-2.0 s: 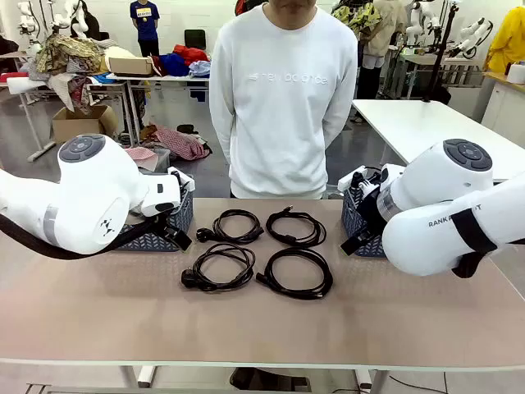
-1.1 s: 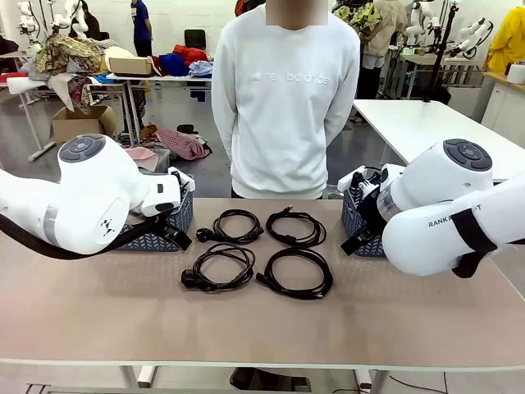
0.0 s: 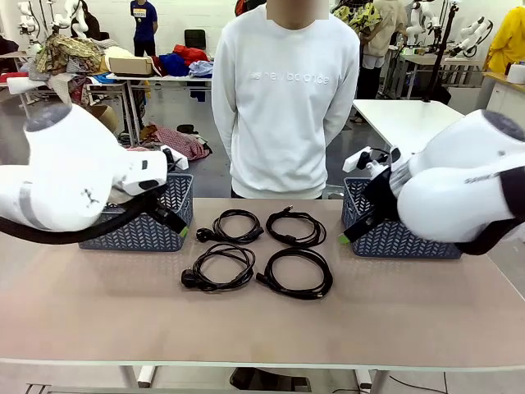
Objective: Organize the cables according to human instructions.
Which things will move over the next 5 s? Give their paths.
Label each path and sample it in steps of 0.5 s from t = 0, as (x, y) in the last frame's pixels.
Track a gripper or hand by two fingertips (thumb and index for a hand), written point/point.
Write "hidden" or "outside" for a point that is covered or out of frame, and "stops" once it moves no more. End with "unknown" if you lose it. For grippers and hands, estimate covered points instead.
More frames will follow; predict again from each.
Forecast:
hand on the left: outside outside outside outside outside outside (220, 201)/(217, 209) (220, 203)/(217, 211) (225, 203)/(222, 212) (229, 203)/(225, 211) (231, 202)/(228, 210)
hand on the right: outside outside outside outside (372, 176)/(382, 183) (395, 169)/(406, 177) (390, 180)/(401, 196) (389, 177)/(398, 198) (387, 172)/(395, 190) outside outside
robot's left gripper: (183, 234)/(159, 216) (162, 223)/(148, 205) (151, 211)/(138, 196) stops
robot's right gripper: (365, 222)/(343, 239) (385, 211)/(371, 228) (398, 199)/(387, 212) (402, 200)/(391, 212) (402, 201)/(391, 213) (403, 201)/(392, 213) (403, 201)/(392, 213) (403, 201)/(392, 213) (391, 203)/(380, 217) (352, 216)/(340, 231) (330, 228)/(318, 247)

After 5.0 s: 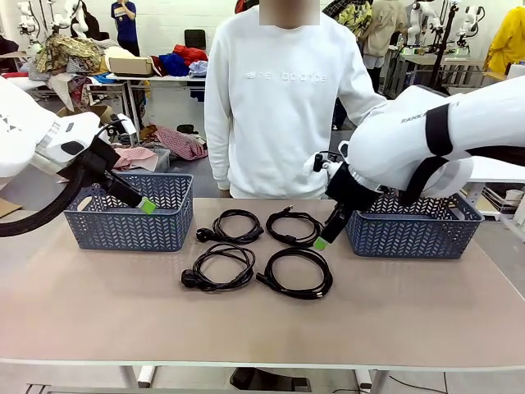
hand on the right: outside outside outside outside (390, 170)/(398, 189) (390, 170)/(398, 189) outside outside outside outside (387, 162)/(396, 178)
robot's right gripper: (330, 228)/(318, 247) (329, 230)/(317, 249) (327, 232)/(315, 252) (307, 257)/(298, 280) (298, 277)/(292, 301) (296, 284)/(291, 308) (291, 291)/(287, 314) (291, 295)/(288, 315) (290, 299)/(288, 309) (289, 304)/(288, 305) (295, 288)/(293, 292)

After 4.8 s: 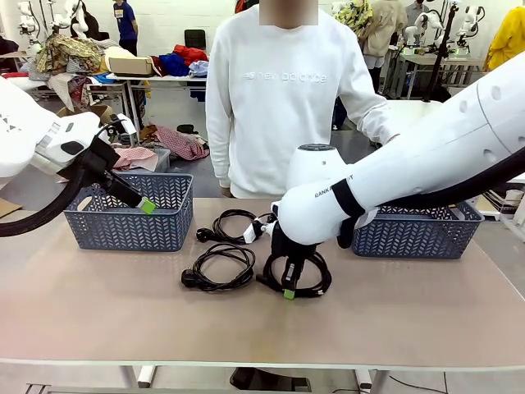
coiled black cable: (295, 274) (303, 266) (311, 243) (336, 203) (360, 186) (369, 180) (376, 179) (396, 176) (404, 179) (400, 183) (397, 203)
hand on the right: (390, 169)/(398, 188) (382, 150)/(393, 164) outside outside outside outside outside outside outside outside outside
robot's right gripper: (291, 297)/(289, 300) (296, 284)/(294, 287) (307, 267)/(306, 270) (337, 224)/(337, 227) (374, 198)/(375, 200) (375, 195)/(376, 198) (376, 196)/(377, 199) (405, 189)/(406, 192) (411, 196)/(412, 198) (405, 199)/(405, 202) (403, 192)/(405, 203)

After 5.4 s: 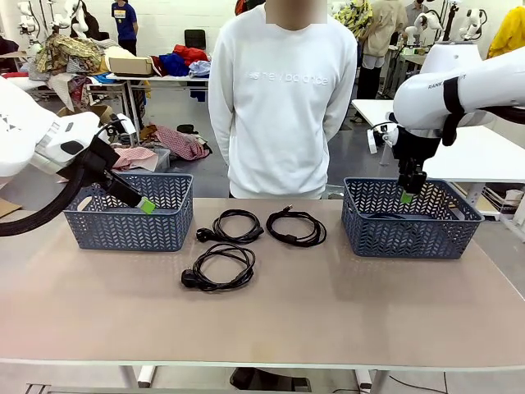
hand on the left: outside outside outside outside outside outside outside (174, 172)/(165, 179) (128, 159)/(117, 170) (148, 176)/(140, 193) (147, 178)/(139, 195)
robot's right gripper: (401, 185)/(405, 202) (402, 184)/(406, 202) (402, 184)/(406, 202) (400, 182)/(396, 200) (389, 196)/(380, 217) (376, 215)/(368, 239) stops

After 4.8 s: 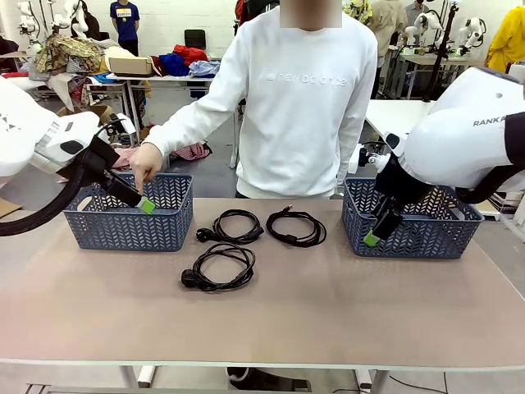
robot's left gripper: (150, 210)/(136, 195) (157, 212)/(144, 195) (188, 235)/(184, 209) (201, 258)/(202, 232) (202, 259)/(203, 233) (204, 266)/(206, 240) (206, 291)/(213, 264) (211, 294)/(218, 267) (215, 297)/(223, 271) (217, 304)/(225, 278) (217, 306)/(225, 280)

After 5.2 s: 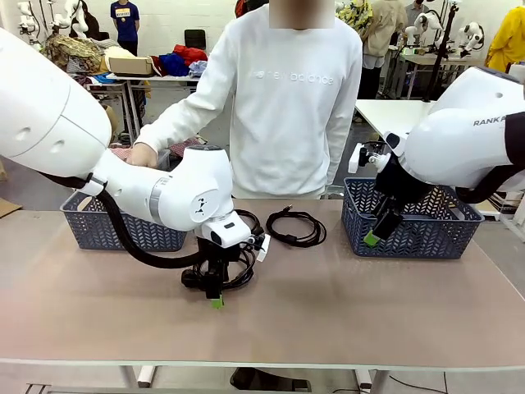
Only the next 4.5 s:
coiled black power cord with large plug: (220, 268) (220, 268) (220, 269) (221, 271) (221, 268) (218, 246) (205, 207) (188, 178) (174, 180) (160, 182)
robot's left gripper: (219, 307)/(226, 282) (219, 308)/(225, 286) (221, 304)/(223, 290) (222, 295)/(222, 294) (222, 297)/(223, 292) (223, 272)/(224, 267) (206, 219)/(207, 215) (189, 196)/(190, 193) (193, 199)/(194, 195) (163, 198)/(164, 194)

